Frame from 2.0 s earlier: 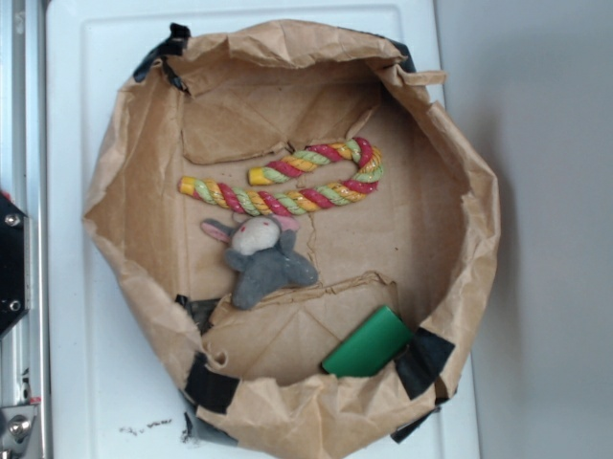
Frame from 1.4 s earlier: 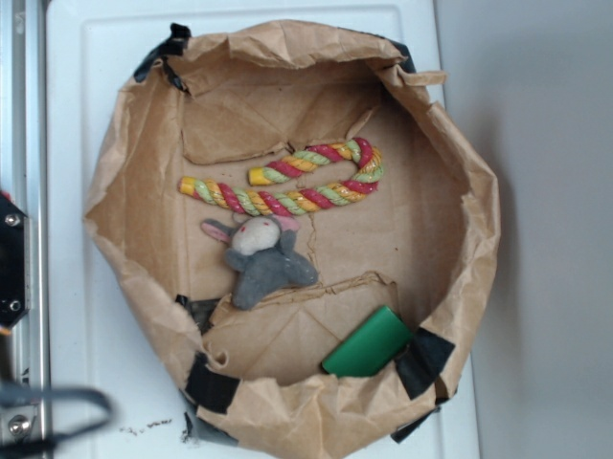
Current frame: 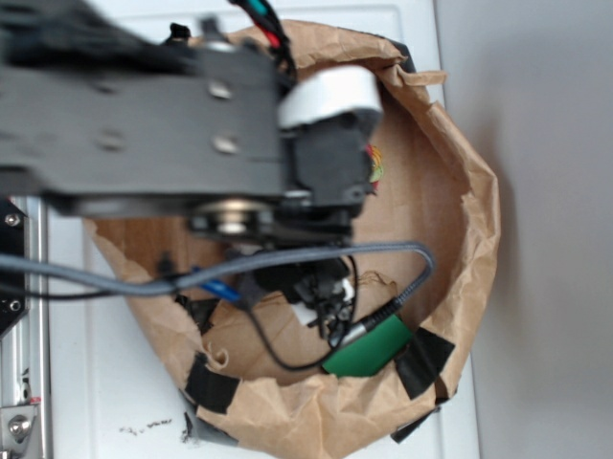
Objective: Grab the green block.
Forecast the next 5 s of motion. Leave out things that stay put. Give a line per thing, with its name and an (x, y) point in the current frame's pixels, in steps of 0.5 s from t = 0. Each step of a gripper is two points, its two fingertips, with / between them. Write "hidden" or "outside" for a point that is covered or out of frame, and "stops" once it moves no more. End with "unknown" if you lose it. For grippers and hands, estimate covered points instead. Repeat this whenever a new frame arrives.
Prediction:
green block: (368, 345) (368, 345) hidden hidden hidden hidden (351, 339) (343, 331) hidden hidden hidden
robot's right gripper: (268, 204)/(323, 297) (259, 222)/(306, 305) (282, 286)/(338, 358) (301, 326)/(359, 398) (306, 342)/(370, 411) (325, 343)/(388, 408) (288, 330)/(348, 391) (293, 338)/(333, 379) (327, 338)/(391, 405) (367, 345)/(434, 412) (373, 323)/(434, 391)

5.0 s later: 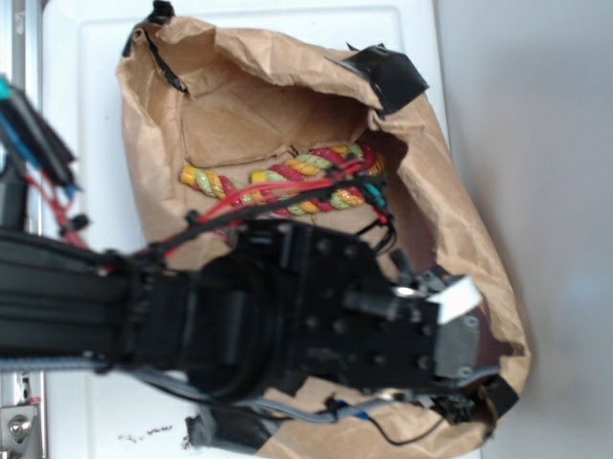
gray plush bunny: (260, 257) hidden hidden hidden hidden hidden hidden hidden hidden (233, 264) (232, 263)
robot's right gripper: (373, 323)/(434, 391) (353, 302)/(407, 370) (320, 301)/(373, 371) (309, 300)/(361, 370) (300, 300)/(355, 371) (299, 299)/(355, 371) (324, 297)/(385, 370) (321, 303)/(377, 375) (312, 312)/(364, 379) (314, 319)/(355, 371) (323, 327)/(363, 375)

